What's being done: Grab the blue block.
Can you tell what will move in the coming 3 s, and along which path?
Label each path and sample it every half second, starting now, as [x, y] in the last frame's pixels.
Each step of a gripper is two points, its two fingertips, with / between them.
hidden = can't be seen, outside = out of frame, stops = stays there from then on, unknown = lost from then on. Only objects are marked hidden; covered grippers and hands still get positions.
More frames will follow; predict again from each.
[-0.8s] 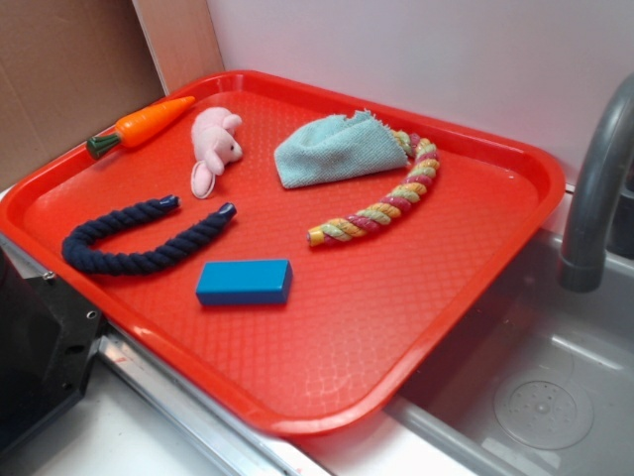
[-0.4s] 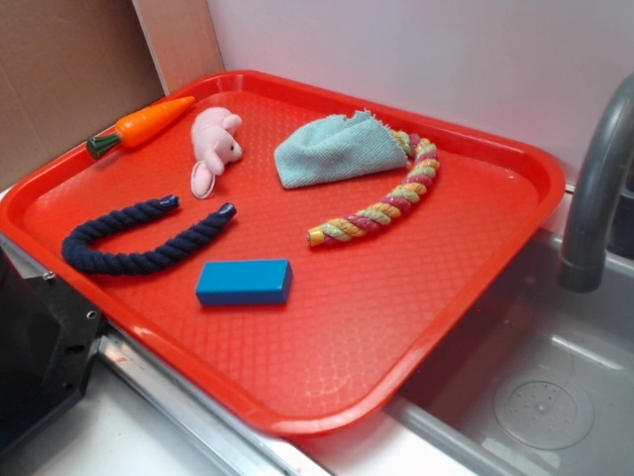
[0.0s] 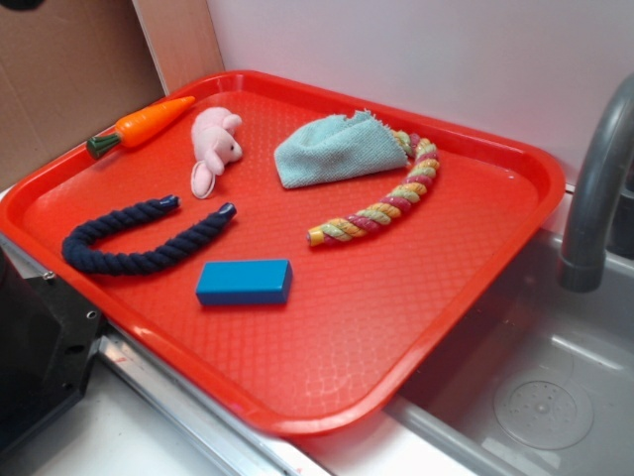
blue rectangular block: [244, 283] [244, 283] [244, 283] [244, 283] [239, 270] [234, 255] [229, 239]
robot's right gripper: outside [154, 28]/[135, 76] [211, 137]/[195, 195] [257, 227]/[247, 290] [275, 269]/[267, 335] [274, 276]/[269, 323] [257, 220]/[261, 259]

